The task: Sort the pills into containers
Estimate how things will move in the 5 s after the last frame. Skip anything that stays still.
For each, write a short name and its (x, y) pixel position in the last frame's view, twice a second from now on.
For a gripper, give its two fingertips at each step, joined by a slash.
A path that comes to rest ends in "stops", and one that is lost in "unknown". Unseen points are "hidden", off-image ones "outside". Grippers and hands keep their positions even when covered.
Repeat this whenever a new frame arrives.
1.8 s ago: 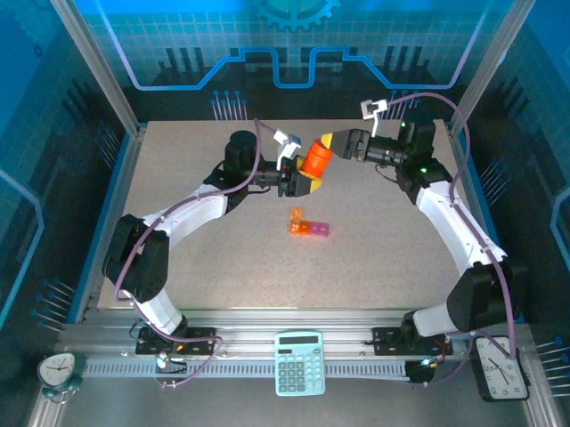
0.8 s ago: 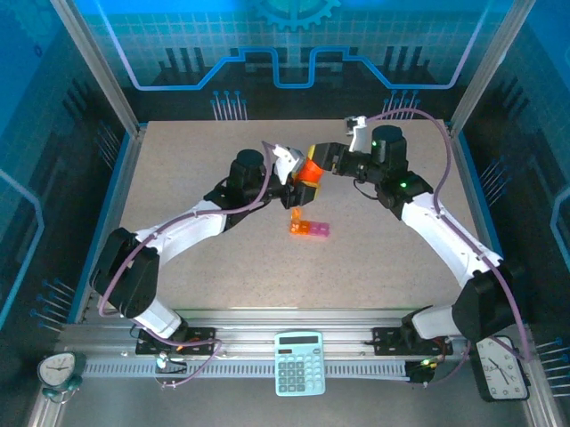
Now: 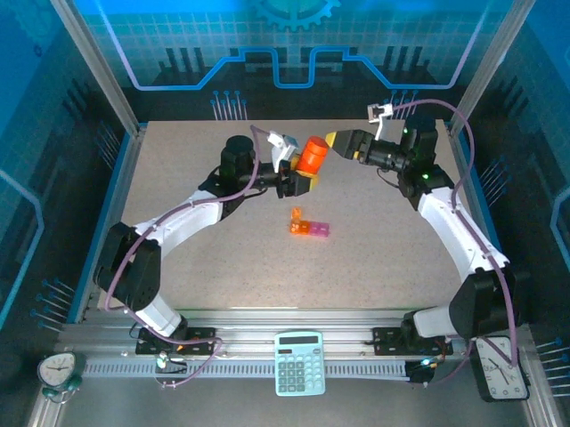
orange pill bottle: (311, 157) (312, 160) (314, 164) (312, 167) (315, 157) (318, 164) (317, 166) (320, 171) (343, 191) (362, 209) (365, 222)
robot's left gripper: (312, 167)/(317, 178) (317, 173)/(320, 184) (317, 174)/(321, 185) (310, 172)/(320, 184) (316, 167)/(322, 179) (320, 173)/(324, 185) (319, 176)/(323, 187) (314, 165)/(326, 187) (297, 180)/(312, 200) (278, 172)/(300, 191) (272, 169)/(296, 187)
robot's right gripper: (328, 138)/(339, 141) (310, 145)/(317, 144) (311, 146)/(318, 146) (312, 147)/(322, 150) (329, 142)/(340, 143) (315, 149)/(322, 148) (314, 150)/(322, 150) (314, 153)/(323, 153) (348, 166)/(359, 169) (363, 186)/(377, 189) (364, 201)/(378, 204)

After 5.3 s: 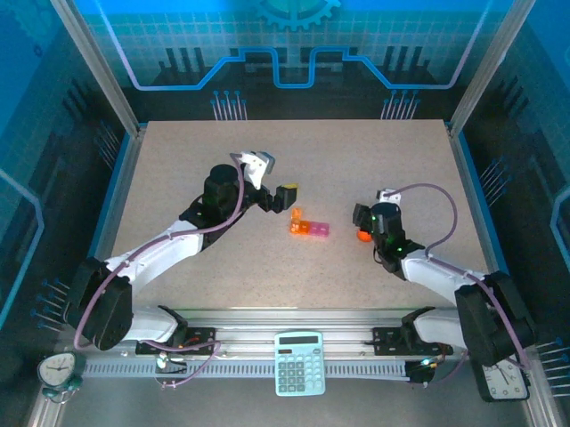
robot's left gripper: (271, 168)/(296, 185) (262, 161)/(289, 175) (258, 155)/(285, 163) (278, 161)/(278, 161) (283, 173)/(284, 173) (288, 183)/(288, 183) (297, 198)/(297, 198) (296, 206)/(296, 206) (296, 219)/(296, 219) (294, 224)/(295, 224) (295, 226)/(295, 226)
robot's right gripper: (362, 205)/(383, 209) (349, 181)/(372, 182) (313, 198)/(334, 195) (310, 218)/(330, 212) (313, 225)/(333, 218) (313, 228)/(332, 222) stops

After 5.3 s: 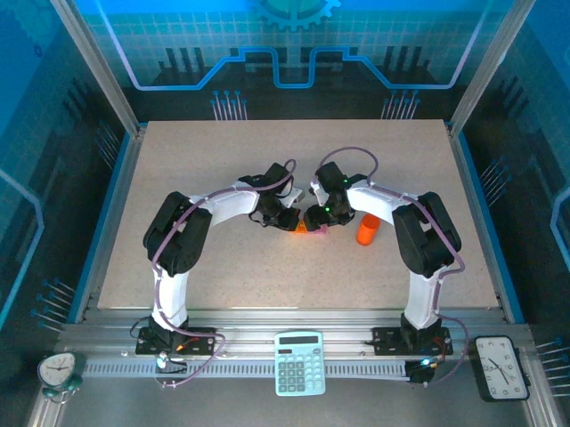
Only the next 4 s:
robot's left gripper: (294, 229)/(294, 229) (294, 228)/(295, 228) (289, 177)/(302, 182) (226, 164)/(257, 174) (192, 187)/(224, 193) (188, 201)/(219, 204) (186, 197)/(216, 198) stops
robot's right gripper: (311, 227)/(328, 222) (311, 227)/(329, 222) (313, 186)/(335, 184) (371, 159)/(402, 165) (388, 182)/(420, 190) (386, 210)/(417, 214) (374, 195)/(405, 193) stops

